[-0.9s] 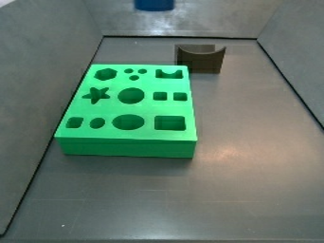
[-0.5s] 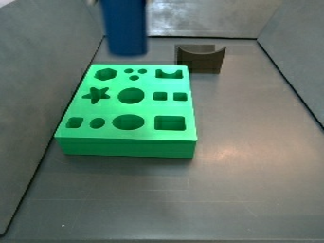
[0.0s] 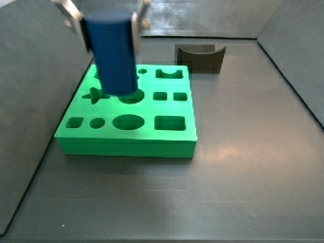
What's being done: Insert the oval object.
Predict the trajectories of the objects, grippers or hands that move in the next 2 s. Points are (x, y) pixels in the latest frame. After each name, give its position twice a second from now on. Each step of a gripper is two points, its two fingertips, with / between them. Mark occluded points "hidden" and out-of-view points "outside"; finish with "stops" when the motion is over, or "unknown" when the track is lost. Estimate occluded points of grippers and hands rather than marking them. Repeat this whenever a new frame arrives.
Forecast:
blue oval peg: (113, 53) (122, 83) (127, 96) (130, 111) (129, 115)
robot gripper: (89, 51)/(137, 53) (98, 83)/(142, 85) (105, 96)/(146, 100) (109, 110)/(149, 116) (109, 115)/(147, 120)

